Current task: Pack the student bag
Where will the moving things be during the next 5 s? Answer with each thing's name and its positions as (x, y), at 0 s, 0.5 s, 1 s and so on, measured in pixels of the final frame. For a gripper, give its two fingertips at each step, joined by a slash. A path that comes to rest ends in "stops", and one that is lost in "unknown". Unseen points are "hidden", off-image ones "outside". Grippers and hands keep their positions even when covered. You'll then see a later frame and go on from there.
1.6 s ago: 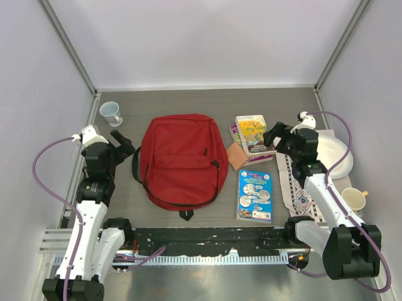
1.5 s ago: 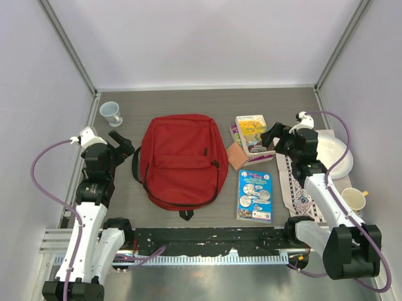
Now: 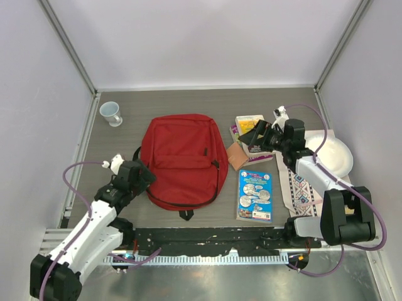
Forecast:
red backpack: (183, 161) (181, 160) (180, 159) (180, 159) (179, 159) (180, 160) (190, 154) (199, 143) stops
robot's left gripper: (138, 188)/(153, 175) (145, 181)/(146, 180) (135, 172)/(139, 170) (128, 171)/(147, 161) (161, 172)/(180, 167) (188, 174)/(205, 168) (189, 170)/(204, 163) (199, 170)/(213, 166) (208, 165)/(215, 164) (213, 166)/(216, 165) (211, 166)/(212, 166)
robot's right gripper: (239, 138)/(252, 142) (223, 145)/(235, 147) (212, 149)/(225, 149) (209, 148)/(221, 150) (212, 148)/(213, 148) (212, 150)/(213, 150) (228, 147)/(228, 147) stops

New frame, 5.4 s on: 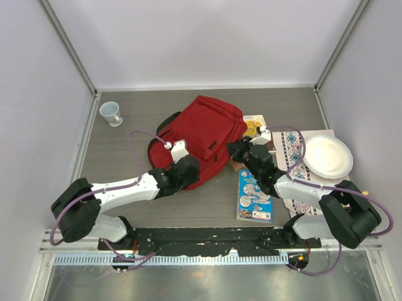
red backpack: (198, 142) (193, 140) (177, 145) (176, 145) (177, 145) (177, 145) (177, 143) (178, 136) stops
robot's left gripper: (196, 172)/(196, 172) (182, 175)/(182, 175) (190, 184)/(190, 184) (190, 181)/(191, 181) (190, 180)/(190, 180) (190, 181)/(190, 181) (185, 182)/(185, 182) (180, 186)/(180, 186) (179, 182)/(194, 180) (176, 182)/(194, 183) (180, 184)/(193, 186)
robot's right gripper: (228, 144)/(229, 144) (223, 142)/(224, 142) (211, 138)/(219, 140) (207, 161)/(217, 163) (201, 172)/(211, 175) (203, 169)/(203, 169) (207, 160)/(207, 160) (208, 147)/(210, 148) (208, 153)/(213, 155) stops

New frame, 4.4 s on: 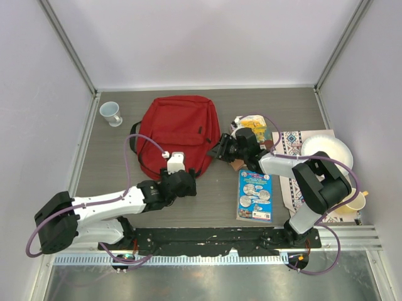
robot's left gripper: (176, 182)/(194, 183) (178, 183)/(192, 185) (186, 183)/(193, 183) (190, 184)/(190, 184) (186, 182)/(187, 182) (185, 183)/(186, 183) (195, 183)/(195, 183) (190, 182)/(191, 182) (185, 183)/(185, 183) (196, 185)/(196, 185) (206, 186)/(206, 186)
robot's right gripper: (207, 154)/(212, 156) (207, 154)/(212, 156) (207, 155)/(212, 156) (207, 155)/(212, 157) (208, 150)/(212, 151) (211, 159)/(219, 162) (201, 167)/(208, 171) (206, 157)/(206, 157) (204, 152)/(209, 154) (209, 170)/(218, 174) (209, 170)/(210, 171)

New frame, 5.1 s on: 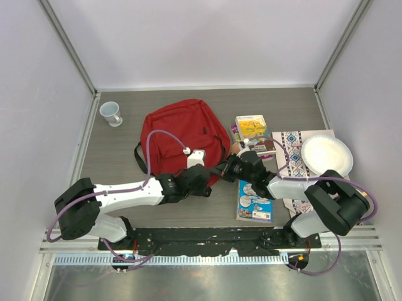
red backpack: (184, 144) (184, 142) (184, 141) (184, 141) (184, 141) (184, 142) (184, 144) (183, 145) (182, 146) (180, 150) (179, 151)
robot's left gripper: (206, 186)/(206, 186) (185, 184)/(185, 184) (188, 186)/(188, 186) (199, 183)/(199, 183) (201, 183)/(201, 183) (199, 182)/(199, 182) (180, 178)/(180, 178) (161, 177)/(161, 177) (157, 173)/(157, 173) (135, 169)/(158, 162) (139, 168)/(161, 161)
robot's right gripper: (210, 170)/(210, 170) (211, 156)/(211, 156) (205, 152)/(212, 154) (215, 167)/(224, 172) (205, 171)/(213, 177) (205, 170)/(205, 171) (206, 173)/(206, 174) (206, 175)/(206, 175) (206, 177)/(206, 177) (196, 187)/(197, 187) (194, 172)/(208, 172)

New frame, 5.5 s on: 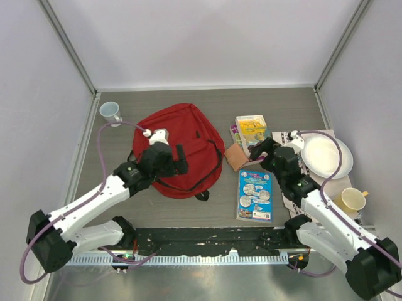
red backpack: (179, 151) (179, 151) (181, 154) (183, 156) (173, 147) stops
robot's left gripper: (165, 167)/(187, 164) (203, 178)/(224, 180) (221, 185)/(241, 188) (207, 184)/(228, 188) (175, 183)/(197, 186) (202, 174)/(224, 178) (221, 196)/(242, 199) (234, 197)/(250, 198) (233, 196)/(246, 197) (235, 192)/(244, 193) (238, 190)/(244, 191)
robot's right gripper: (252, 149)/(268, 159) (264, 171)/(280, 184) (261, 176)/(275, 189) (257, 175)/(271, 187) (253, 174)/(265, 185) (252, 175)/(265, 186) (252, 176)/(265, 187) stops

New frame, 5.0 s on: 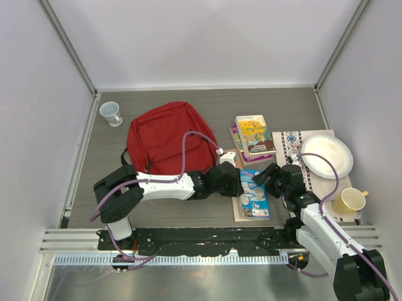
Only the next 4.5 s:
blue book: (252, 194) (252, 193) (246, 187) (240, 180) (236, 180) (236, 180) (236, 179) (234, 178) stops
small tan wallet: (232, 161) (232, 160) (230, 156) (228, 152) stops
robot's left gripper: (238, 191)/(244, 191) (241, 190)/(247, 191) (242, 188)/(243, 188) (233, 176)/(234, 176) (230, 177)/(231, 177) (229, 177)/(230, 177) (228, 176)/(229, 176) (212, 166)/(231, 173) (205, 155)/(223, 160) (220, 155)/(232, 162)
robot's right gripper: (253, 179)/(263, 186) (253, 179)/(263, 186) (250, 177)/(264, 186) (244, 165)/(256, 171) (237, 167)/(246, 170) (236, 166)/(243, 169) (235, 167)/(239, 167) (236, 168)/(237, 167) (235, 166)/(236, 166) (234, 167)/(234, 166)

